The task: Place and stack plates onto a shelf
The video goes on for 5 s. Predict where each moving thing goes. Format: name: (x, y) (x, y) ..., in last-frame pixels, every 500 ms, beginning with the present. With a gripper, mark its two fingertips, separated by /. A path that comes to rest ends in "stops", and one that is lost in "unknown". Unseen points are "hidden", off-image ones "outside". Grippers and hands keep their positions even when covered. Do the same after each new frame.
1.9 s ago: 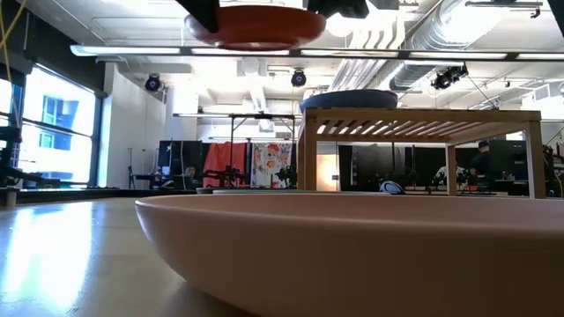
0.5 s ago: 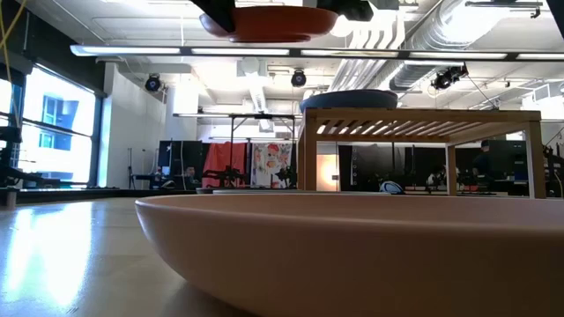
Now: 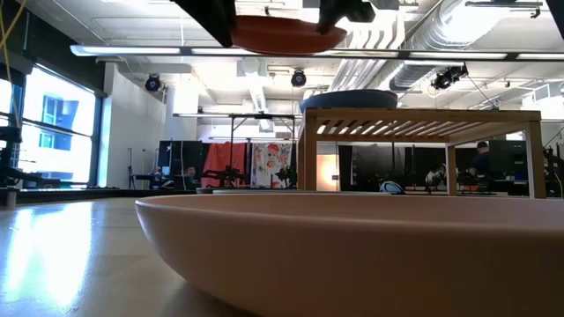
red plate: (282, 34) (297, 61) (316, 70) (335, 80) (342, 85) (344, 82) (348, 68) (349, 69) (347, 79) (346, 91) (349, 92)
robot's left gripper: (235, 41)/(230, 46) (237, 30)/(234, 34) (231, 16)/(232, 19) (230, 30)/(231, 32) (229, 44)/(230, 47) (228, 48)/(230, 51) stops
robot's right gripper: (322, 34)/(322, 34) (333, 51)/(334, 51) (341, 63)/(341, 63) (365, 78)/(365, 78) (369, 85)/(369, 85) (370, 85)/(370, 85) (374, 69)/(374, 69) (374, 56)/(374, 56) (370, 79)/(370, 79) (371, 87)/(371, 87) (369, 86)/(372, 88)

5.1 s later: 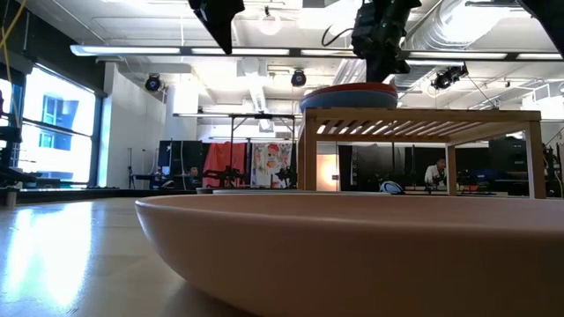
robot's left gripper: (227, 50)/(230, 53) (218, 56)/(220, 58) (189, 62)/(189, 65) (164, 65)/(163, 67) (171, 76)/(170, 75) (187, 73)/(186, 71) stops
robot's right gripper: (369, 85)/(372, 88) (364, 35)/(367, 40) outside outside outside outside outside outside outside outside outside

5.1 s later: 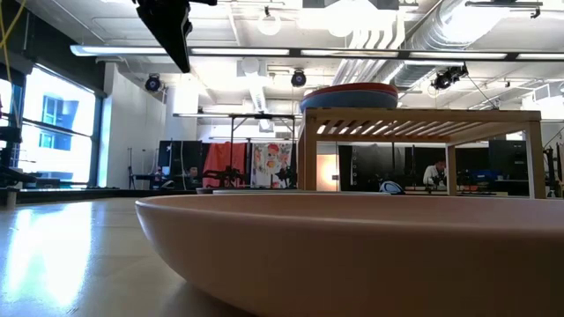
magenta plate: hidden (561, 86) (498, 64) (431, 40) (371, 22) (357, 44) (344, 66) (340, 74) (345, 63) (372, 70) (367, 74)
robot's left gripper: (188, 72)/(186, 70) (189, 72)/(187, 70) (189, 72)/(187, 70) (189, 72)/(187, 70) (192, 71)/(191, 69) (193, 78)/(195, 76) (193, 83)/(196, 81) stops
robot's right gripper: outside outside (434, 29)/(434, 29) outside outside (349, 29)/(349, 29) (345, 55)/(345, 55) (342, 62)/(342, 62) (348, 50)/(348, 50) (378, 58)/(378, 58) (367, 59)/(367, 59)

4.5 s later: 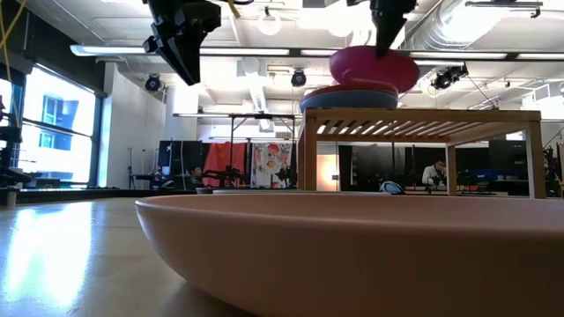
magenta plate: (374, 70) (367, 74) (360, 77) (353, 81) (356, 84) (357, 91) stops
robot's left gripper: (193, 85)/(198, 84) (193, 86)/(198, 85) (193, 86)/(198, 85) (193, 86)/(198, 85) (193, 86)/(198, 85) (193, 86)/(198, 85) (196, 107)/(199, 106) (200, 135)/(198, 135) (211, 168)/(207, 170) (216, 183)/(211, 186) (217, 199)/(212, 203)
robot's right gripper: (379, 59)/(379, 59) (367, 59)/(367, 59) (368, 74)/(368, 74) (368, 75)/(368, 75) (372, 77)/(370, 76) (368, 50)/(365, 51) outside/(353, 3) outside stops

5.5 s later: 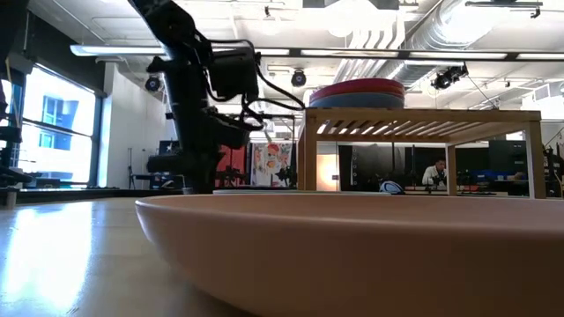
black plate: (234, 195) (220, 151) (228, 103) (236, 57) (238, 28) (241, 19) (249, 14) (254, 17) (257, 19) (258, 17) (259, 15)
robot's left gripper: (209, 198)/(209, 199) (189, 151)/(189, 151) (175, 107)/(175, 107) (173, 69)/(173, 69) (169, 48)/(169, 48) (175, 41)/(175, 42) (183, 37)/(183, 38) (191, 41)/(188, 43) (191, 40)/(179, 48) (198, 34)/(190, 43) (196, 16)/(189, 25)
robot's right gripper: outside outside outside/(344, 10) (321, 11)/(334, 20) (317, 11)/(332, 20) (316, 12)/(331, 21) (320, 16)/(323, 17) (322, 17)/(323, 17) (326, 17)/(326, 17) (325, 24)/(325, 24) (322, 31)/(322, 31)

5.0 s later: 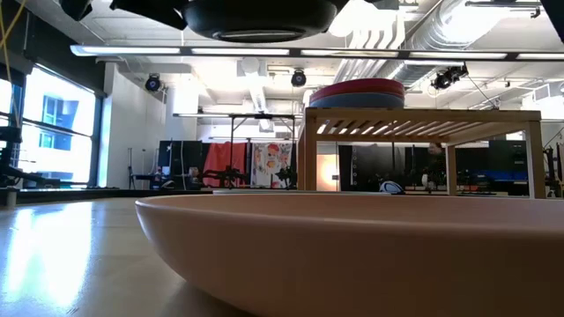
black plate: (259, 15) (266, 14) (281, 14) (327, 21) (374, 27) (419, 40) (455, 60) (457, 80) (458, 101) (458, 105) (458, 105)
robot's left gripper: (196, 16)/(189, 25) (191, 16)/(184, 25) (187, 26)/(180, 34) (192, 49)/(189, 55) (192, 64)/(191, 70) (188, 75)/(188, 81) (186, 78)/(186, 84) (185, 87)/(185, 92) stops
robot's right gripper: (322, 31)/(322, 31) (325, 22)/(325, 22) (333, 7)/(333, 7) outside outside (469, 24)/(469, 24) (507, 54)/(507, 54) (514, 91)/(514, 91) (507, 102)/(507, 102) (506, 100)/(506, 100) (496, 97)/(509, 100)

